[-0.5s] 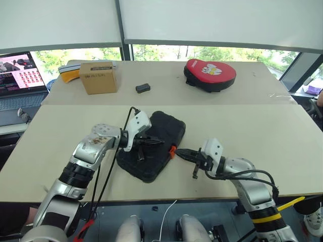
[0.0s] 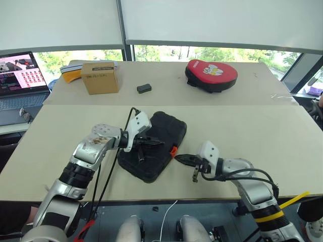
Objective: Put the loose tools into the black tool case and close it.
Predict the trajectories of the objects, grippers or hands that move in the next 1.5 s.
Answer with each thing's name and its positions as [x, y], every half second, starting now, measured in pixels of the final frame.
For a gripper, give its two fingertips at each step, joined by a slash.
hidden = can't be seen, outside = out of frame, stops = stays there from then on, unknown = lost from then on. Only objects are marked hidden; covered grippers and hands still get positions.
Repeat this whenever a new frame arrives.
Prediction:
left gripper: [165, 143]/[164, 142] [164, 143]/[163, 142] [128, 158]/[120, 149] [93, 173]/[79, 159]
right gripper: [174, 158]/[175, 156] [170, 160]/[171, 158] [193, 164]/[197, 151] [214, 166]/[221, 146]

